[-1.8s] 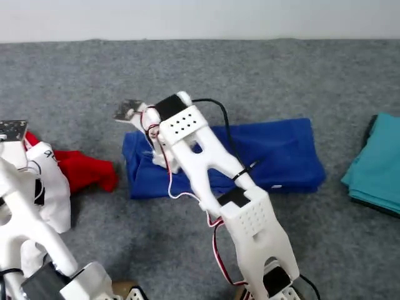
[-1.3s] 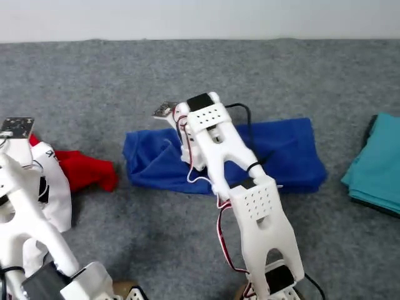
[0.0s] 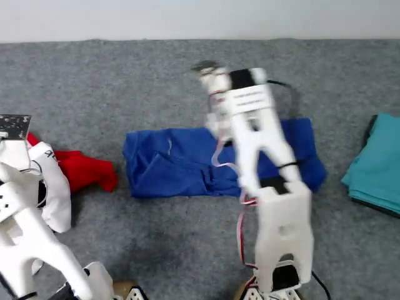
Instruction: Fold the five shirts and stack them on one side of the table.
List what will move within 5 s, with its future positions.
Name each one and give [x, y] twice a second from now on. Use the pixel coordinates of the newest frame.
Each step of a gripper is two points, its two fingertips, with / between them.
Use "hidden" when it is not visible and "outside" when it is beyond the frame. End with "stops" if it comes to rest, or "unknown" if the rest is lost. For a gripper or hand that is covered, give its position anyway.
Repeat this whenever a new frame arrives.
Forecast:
blue shirt: [223, 160] [223, 160] [223, 160] [222, 161] [205, 162] [182, 162] [176, 163] stops
right gripper: [229, 144]/[234, 143] [265, 147]/[270, 147] [284, 151]/[293, 152] [284, 154]/[292, 154] [246, 149]/[251, 150] [186, 145]/[190, 147] [153, 156]/[157, 159] [155, 154]/[160, 157] [169, 167]/[174, 169] [135, 173]/[139, 176] [148, 165]/[152, 167]

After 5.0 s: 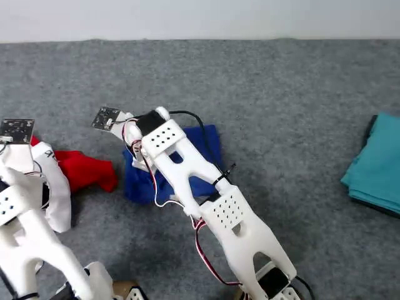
left gripper: [49, 201]/[42, 201] [41, 206]/[35, 206] [41, 206]/[35, 206] [41, 207]/[35, 207] [41, 208]/[35, 208] [41, 208]/[35, 208] [41, 208]/[35, 208] [42, 208]/[36, 208] stops
right gripper: [148, 165]/[152, 167] [141, 153]/[146, 156] [132, 177]/[136, 180] [153, 172]/[157, 174] [168, 164]/[173, 166] [132, 169]/[136, 172] [141, 149]/[146, 152] [129, 143]/[133, 146] [139, 138]/[144, 141] [168, 149]/[177, 148] [182, 155]/[189, 154]

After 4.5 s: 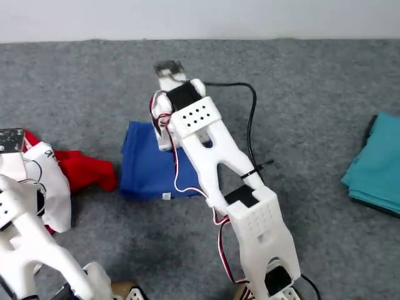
blue shirt: [170, 161] [173, 161] [175, 162] [234, 168] [284, 165] [291, 161] stops
right gripper: [168, 149]/[177, 148] [182, 155]/[189, 154] [196, 161]/[202, 161] [260, 161]/[265, 159] [307, 148]/[317, 139] [303, 159]/[321, 146] [288, 190]/[313, 176] [283, 186]/[305, 174] [284, 164]/[300, 167] [277, 156]/[313, 176] [284, 157]/[305, 168]

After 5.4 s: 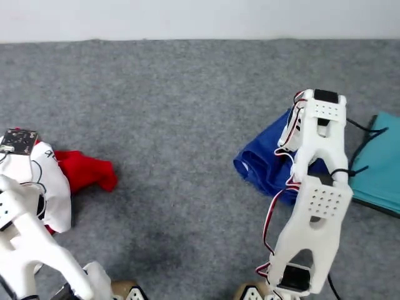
blue shirt: [291, 157] [321, 143] [373, 137] [393, 146] [396, 153] stops
white shirt with black print: [27, 201] [27, 201] [27, 201] [27, 201] [27, 201] [27, 201] [27, 201] [27, 201] [29, 200] [29, 196] [42, 168]
left gripper: [44, 213]/[38, 212] [44, 213]/[38, 212] [44, 213]/[38, 212] [44, 213]/[38, 212] [44, 213]/[38, 212] [44, 213]/[38, 212] [53, 212]/[30, 209] [36, 208]/[11, 204] [60, 210]/[32, 202] [49, 190]/[37, 185] [36, 131]/[28, 130]
right gripper: [290, 157]/[299, 161] [329, 140]/[335, 143] [380, 135]/[384, 138] [399, 147]/[399, 150] outside [381, 148]/[399, 152] [326, 171]/[341, 174] [317, 194]/[329, 195] [315, 198]/[326, 199] stops

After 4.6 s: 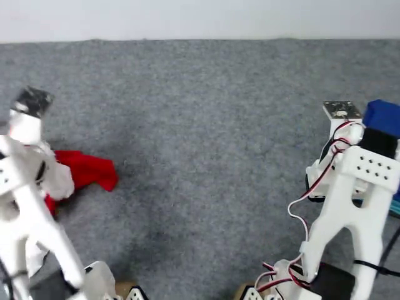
white shirt with black print: [28, 194] [45, 161] [161, 118] [195, 144] [186, 154] [186, 154] [186, 154] [186, 154] [186, 154] [186, 154] [204, 143]
left gripper: [41, 182]/[35, 180] [34, 119]/[26, 118] [157, 84]/[148, 81] [203, 121]/[182, 112] [156, 81]/[131, 75] [71, 102]/[45, 101] [53, 124]/[27, 125] [50, 126]/[24, 127] [51, 125]/[25, 126] [50, 125]/[25, 126] [60, 121]/[38, 121]
right gripper: [315, 198]/[326, 199] [315, 198]/[326, 199] [315, 198]/[326, 199] [314, 201]/[326, 201] [263, 198]/[275, 194] [223, 188]/[234, 182] [193, 200]/[205, 193] [213, 184]/[224, 178] [204, 184]/[218, 176] [197, 191]/[207, 186] [234, 158]/[239, 156]

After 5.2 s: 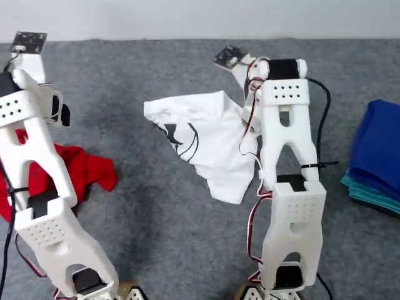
white shirt with black print: [215, 136] [214, 127] [206, 135] [198, 144] [197, 146] [197, 146] [197, 144] [202, 133] [218, 108] [241, 99] [267, 98]
left gripper: [68, 118]/[47, 117] [70, 117]/[50, 116] [65, 119]/[45, 118] [60, 120]/[40, 120] [59, 121]/[39, 121] [61, 127]/[41, 127] [62, 127]/[42, 127] [68, 126]/[48, 125] [92, 123]/[72, 120] [130, 130]/[112, 125] [90, 128]/[69, 125]
right gripper: [256, 136]/[261, 133] [247, 123]/[252, 121] [219, 147]/[229, 142] [191, 171]/[207, 164] [209, 195]/[227, 182] [212, 198]/[235, 174] [208, 183]/[221, 172] [215, 152]/[221, 149] [243, 96]/[249, 93] [276, 67]/[283, 64] [309, 22]/[320, 21]

